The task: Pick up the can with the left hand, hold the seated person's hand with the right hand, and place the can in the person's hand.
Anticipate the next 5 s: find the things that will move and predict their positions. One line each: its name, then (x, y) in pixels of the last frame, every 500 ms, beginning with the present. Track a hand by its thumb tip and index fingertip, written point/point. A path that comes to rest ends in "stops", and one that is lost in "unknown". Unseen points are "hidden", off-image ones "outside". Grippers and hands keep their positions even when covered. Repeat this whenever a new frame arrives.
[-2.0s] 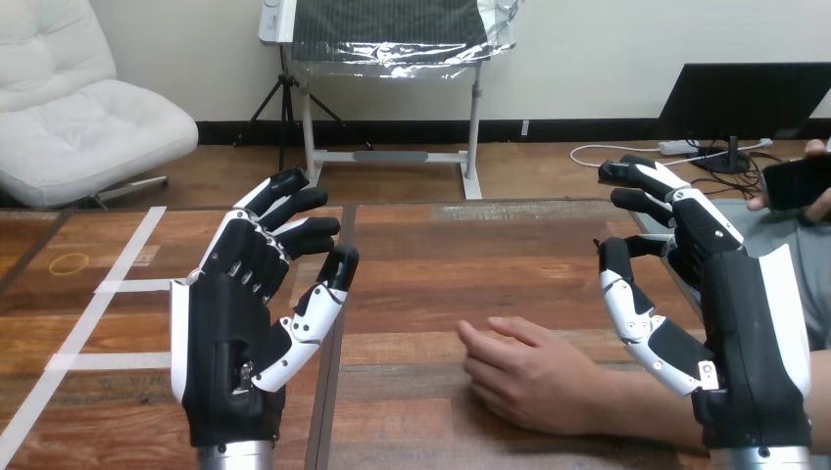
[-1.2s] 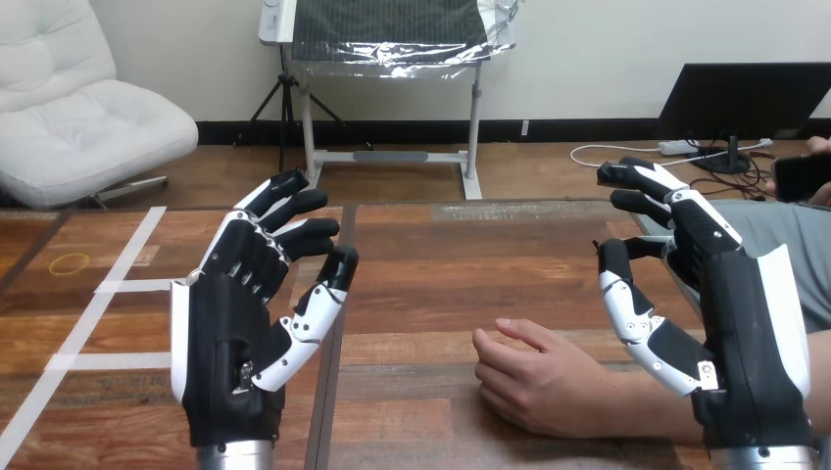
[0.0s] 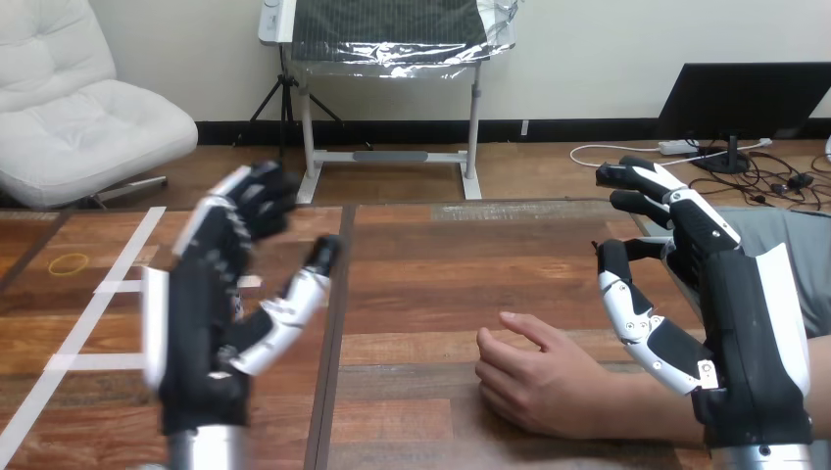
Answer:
left robot hand: (332, 239)/(275, 166) (274, 226)/(208, 139) (229, 227)/(159, 130) (231, 209)/(156, 119) (267, 226)/(203, 139) (291, 240)/(235, 160) (311, 250)/(262, 178) (316, 240)/(268, 167) (318, 234)/(269, 162) (318, 245)/(271, 173) (314, 251)/(266, 179)
right robot hand: (608, 243)/(597, 174) (606, 246)/(596, 177) (603, 248)/(594, 178) (601, 243)/(593, 171) (599, 239)/(590, 169) (604, 242)/(594, 175) (609, 244)/(597, 180) (609, 241)/(596, 181) (610, 238)/(594, 182) (609, 239)/(593, 186) (608, 241)/(590, 191)

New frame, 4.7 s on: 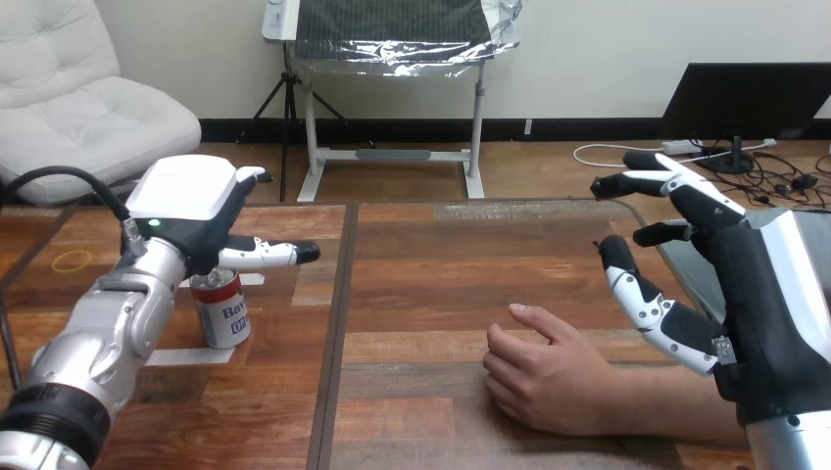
left robot hand: (318, 251)/(271, 178) (310, 251)/(261, 180) (301, 252)/(250, 183) (294, 254)/(242, 189) (290, 262)/(238, 199) (286, 276)/(234, 216) (280, 297)/(229, 241) (282, 306)/(229, 253) (285, 308)/(232, 254) stops
right robot hand: (609, 239)/(592, 188) (607, 243)/(589, 194) (605, 247)/(586, 200) (605, 248)/(585, 202) (606, 244)/(586, 198) (604, 244)/(585, 197) (602, 247)/(583, 200) (600, 252)/(582, 204) stops

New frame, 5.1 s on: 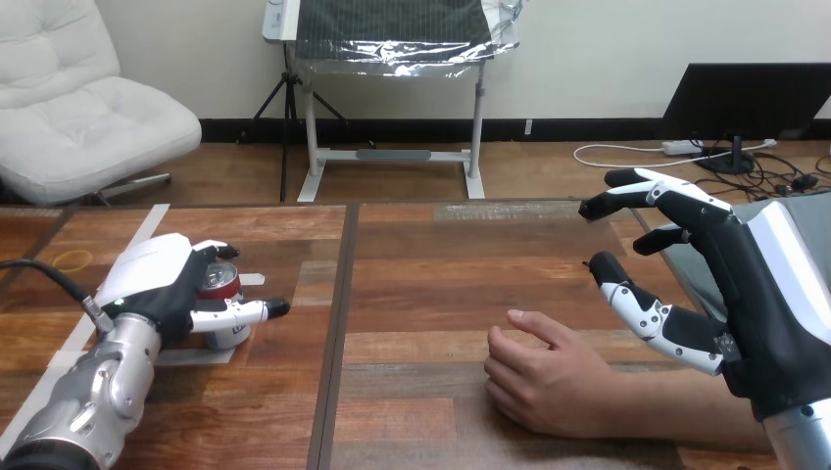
red and white drink can: (222, 306) (222, 310) (225, 321) (222, 323) (221, 324) stops
left robot hand: (288, 306)/(239, 253) (284, 299)/(245, 254) (264, 319)/(244, 275) (256, 331)/(244, 283) (255, 336)/(244, 287) (255, 340)/(244, 289) stops
right robot hand: (597, 257)/(580, 209) (593, 261)/(576, 214) (593, 262)/(576, 217) (592, 264)/(575, 220) (591, 267)/(575, 222) (590, 271)/(575, 224) stops

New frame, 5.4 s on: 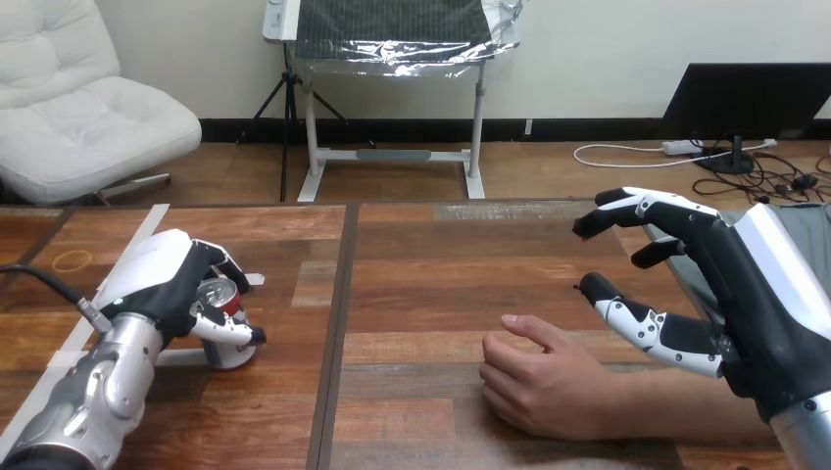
red and white drink can: (225, 325) (251, 322) (283, 317) (326, 308) (369, 299) (404, 285) (426, 265) stops
left robot hand: (264, 336)/(248, 290) (290, 337)/(276, 287) (324, 335)/(311, 282) (368, 327)/(356, 273) (411, 320)/(400, 264) (447, 308)/(436, 251) (472, 289)/(460, 231) (483, 282)/(470, 224) stops
right robot hand: (586, 278)/(574, 229) (585, 281)/(576, 231) (589, 298)/(580, 238) (601, 337)/(588, 251) (613, 375)/(596, 264) (639, 400)/(616, 272) (683, 403)/(655, 273) (711, 418)/(674, 292) (725, 429)/(681, 309) (729, 435)/(678, 321) (726, 441)/(672, 332)

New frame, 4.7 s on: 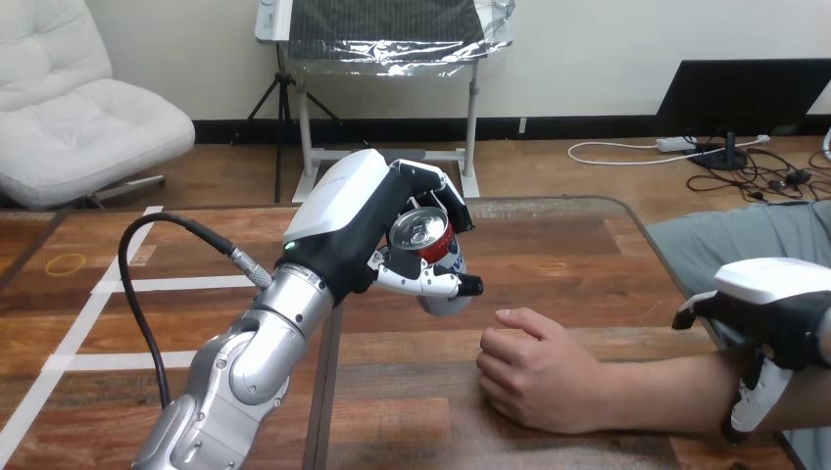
right robot hand: (728, 438)/(674, 326) (725, 444)/(671, 336) (722, 450)/(669, 346) (718, 456)/(666, 356) (711, 458)/(662, 356) (704, 460)/(657, 357) (697, 462)/(652, 364) (690, 465)/(646, 370) stops
person's left hand: (496, 313)/(486, 331) (495, 314)/(485, 333) (493, 315)/(484, 335) (492, 317)/(483, 338) (491, 319)/(482, 338) (491, 322)/(482, 338) (490, 326)/(483, 341) (490, 331)/(484, 344) (490, 332)/(484, 345) (491, 329)/(484, 344) (503, 311)/(485, 342)

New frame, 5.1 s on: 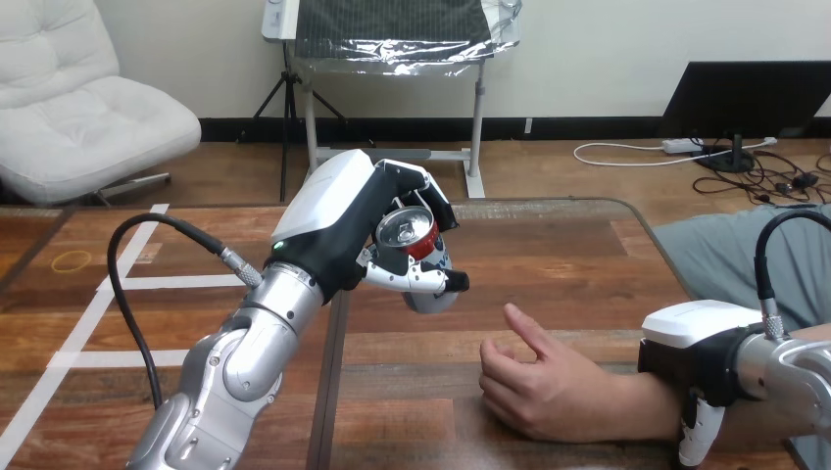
red and white drink can: (419, 260) (417, 260) (421, 268) (425, 277) (428, 286) (449, 283) (474, 275) (500, 260) (514, 243) (519, 236) (522, 235)
left robot hand: (467, 282)/(456, 227) (465, 280)/(453, 227) (468, 286)/(454, 235) (471, 292)/(456, 244) (474, 297)/(457, 252) (494, 294)/(476, 249) (520, 286)/(500, 243) (545, 273)/(525, 227) (565, 258)/(545, 212) (573, 251)/(553, 206) (577, 248)/(556, 204)
right robot hand: (687, 465)/(643, 374) (684, 464)/(643, 371) (686, 463)/(647, 369) (687, 463)/(651, 366) (688, 462)/(656, 364) (686, 461)/(653, 360) (682, 450)/(649, 347) (677, 432)/(644, 329) (674, 418)/(641, 316) stops
person's left hand: (506, 306)/(486, 341) (523, 295)/(475, 340) (525, 291)/(465, 349) (528, 287)/(455, 357) (530, 283)/(445, 366) (528, 277)/(442, 360) (527, 258)/(439, 334) (527, 230)/(455, 289) (534, 206)/(471, 257) (539, 198)/(475, 249) (541, 196)/(477, 248)

